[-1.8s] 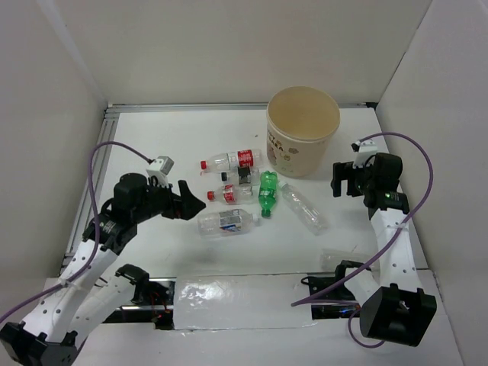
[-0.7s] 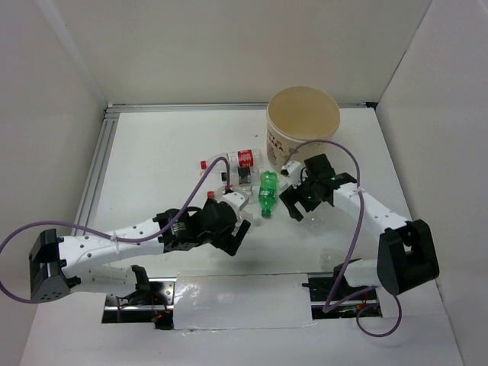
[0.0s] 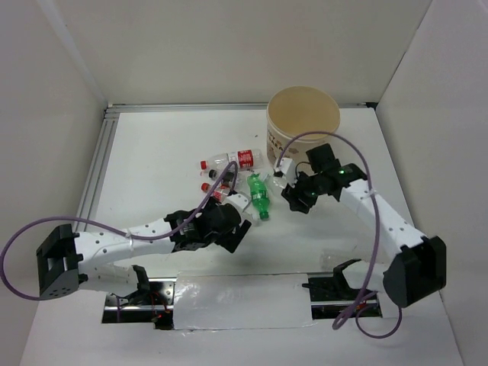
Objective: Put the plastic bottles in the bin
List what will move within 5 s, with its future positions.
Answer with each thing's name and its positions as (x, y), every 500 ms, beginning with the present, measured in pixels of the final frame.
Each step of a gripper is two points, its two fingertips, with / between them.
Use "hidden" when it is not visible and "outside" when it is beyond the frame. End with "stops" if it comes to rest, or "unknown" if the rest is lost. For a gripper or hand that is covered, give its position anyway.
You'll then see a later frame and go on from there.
beige bin: (303, 130) (303, 130) (303, 130) (303, 130) (303, 130) (313, 117) (314, 116) (318, 114) stops
slim clear bottle with blue-white cap: (289, 192) (292, 122) (295, 119) (297, 140) hidden (307, 130) hidden hidden (314, 127) stops
clear bottle with blue-orange label: (228, 222) (229, 220) (230, 222) (249, 227) (300, 102) (289, 94) (303, 85) (312, 87) (317, 105) (322, 116) (323, 117)
robot's left gripper: (215, 221)/(237, 237) (216, 212)/(235, 229) (217, 215)/(232, 234) (242, 224)/(252, 240) (297, 98)/(317, 110) (283, 96)/(300, 100) (300, 89)/(314, 90) (301, 89)/(317, 85) (295, 96)/(315, 94) (269, 109)/(292, 114) (236, 188)/(258, 199)
robot's right gripper: (291, 209)/(296, 196) (286, 133)/(295, 116) (295, 122)/(314, 106) (336, 144)/(338, 141) (339, 195)/(348, 186) (339, 209)/(353, 192) (339, 212)/(353, 195) (341, 214)/(355, 197) (339, 217)/(353, 201) (338, 217)/(349, 198) (333, 158)/(346, 133)

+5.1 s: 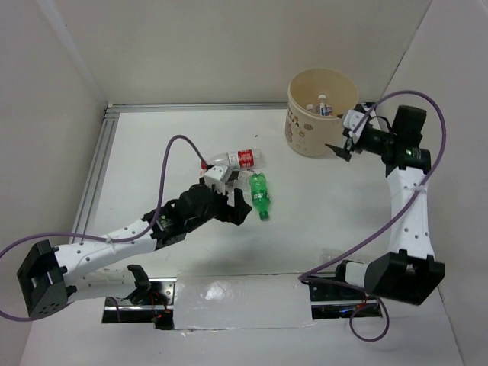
beige bin: (321, 112) (321, 112) (319, 113) (308, 117) (303, 122) stops
slim clear bottle with blue-white cap: (314, 127) hidden hidden hidden (294, 136) stops
clear bottle with blue-orange label: (323, 117) (323, 117) (323, 117) hidden hidden (303, 122) stops
robot's left gripper: (228, 198)/(251, 206) (214, 215)/(236, 221) (206, 221)/(229, 226) (206, 220)/(229, 225) (205, 216)/(228, 218) (217, 208)/(239, 196) (228, 210)/(247, 193) (242, 223)/(266, 227) (287, 230)/(296, 248) (316, 235)/(319, 257) (333, 252)/(332, 276)
robot's right gripper: (325, 143)/(337, 116) (298, 104)/(307, 80) (289, 128)/(297, 109) (289, 137)/(292, 124) (285, 144)/(288, 126) (308, 117)/(320, 97) (316, 207)/(324, 187) (328, 233)/(334, 214) (356, 219)/(374, 207) (354, 201)/(372, 190) (349, 205)/(366, 193)

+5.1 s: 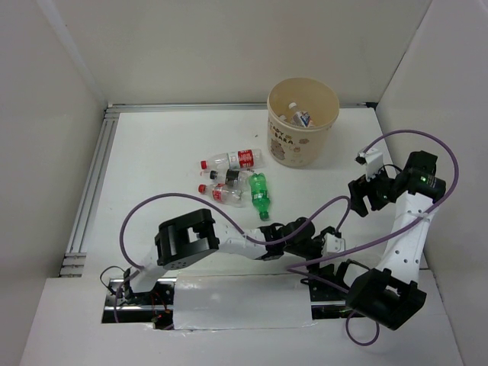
unlabelled clear bottle with white cap: (351, 261) (349, 255) (331, 227) (310, 126) (304, 80) (308, 103) (309, 115) stops
green bottle: (260, 195) (260, 195) (260, 195) (260, 195) (260, 195) (260, 195) (260, 195) (261, 195) (262, 191) (277, 156) (303, 106)
robot's left gripper: (336, 252)/(335, 277) (330, 247)/(333, 267) (304, 233)/(313, 250) (285, 142)/(303, 154) (293, 106)/(312, 110) (290, 110)/(314, 116) (251, 131)/(277, 135) (194, 227)/(218, 222) (202, 232)/(222, 221) (209, 218)/(225, 201) (228, 208)/(244, 189)
robot's right gripper: (349, 205)/(366, 192) (347, 205)/(364, 192) (349, 192)/(368, 182) (352, 177)/(359, 174) (348, 180)/(356, 175) (341, 187)/(357, 177) (295, 197)/(304, 182) (259, 190)/(277, 180) (253, 191)/(272, 186) (252, 198)/(265, 188) (275, 128)/(291, 113)

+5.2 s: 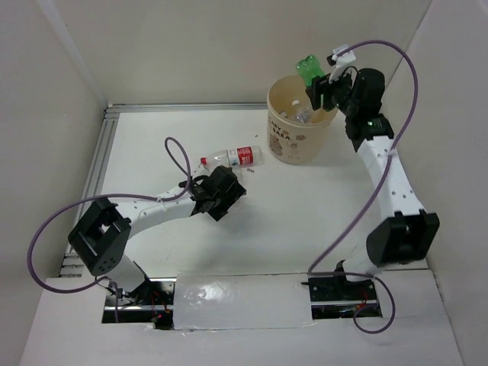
unlabelled clear bottle with white cap: (309, 112) (304, 112) (290, 116) (283, 118) stops
green bottle: (316, 82) (305, 105) hidden hidden hidden hidden hidden hidden hidden hidden hidden
small red-label cola bottle: hidden (219, 193) hidden (216, 193) (215, 193) (224, 188) (259, 132) (290, 88) (306, 107) (315, 112) (315, 112)
robot's left gripper: (227, 211)/(244, 193) (221, 210)/(238, 193) (224, 207)/(239, 189) (221, 200)/(232, 177) (211, 203)/(219, 181) (214, 207)/(223, 192) (254, 126)/(269, 119) (285, 93)/(303, 89) (277, 101)/(299, 97) (182, 173)/(205, 166) (161, 215)/(183, 205)
robot's right gripper: (306, 90)/(325, 80) (297, 104)/(317, 94) (309, 132)/(328, 120) (316, 154)/(334, 143) (318, 158)/(335, 147) (319, 161)/(337, 150) (323, 173)/(323, 173) (312, 192)/(321, 176) (296, 197)/(305, 174) (247, 196)/(248, 171) (222, 176)/(222, 152)

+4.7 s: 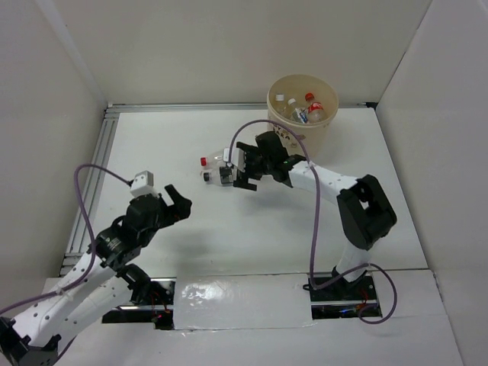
small black-label bottle: (222, 176) (222, 176) (225, 171) (233, 118) (295, 106) stops
large red-label water bottle: (232, 158) (232, 158) (232, 158) (232, 158) (232, 158) (232, 158) (230, 157) (225, 167) (234, 154) (282, 78) (290, 97)
robot's left gripper: (167, 208)/(190, 200) (159, 217)/(181, 207) (164, 212)/(185, 201) (190, 194)/(202, 174) (221, 168)/(229, 146) (229, 164)/(236, 142) (227, 172)/(231, 150) (217, 177)/(220, 161) (226, 150)/(235, 139) (270, 70)/(282, 61) (278, 90)/(293, 82)
robot's right gripper: (237, 183)/(239, 158) (218, 187)/(216, 164) (228, 191)/(227, 182) (229, 127)/(232, 109) (286, 103)/(302, 84) (310, 121)/(329, 103) (325, 135)/(345, 117) (323, 149)/(341, 129) (319, 178)/(331, 163) (318, 199)/(334, 180) (318, 205)/(333, 186)

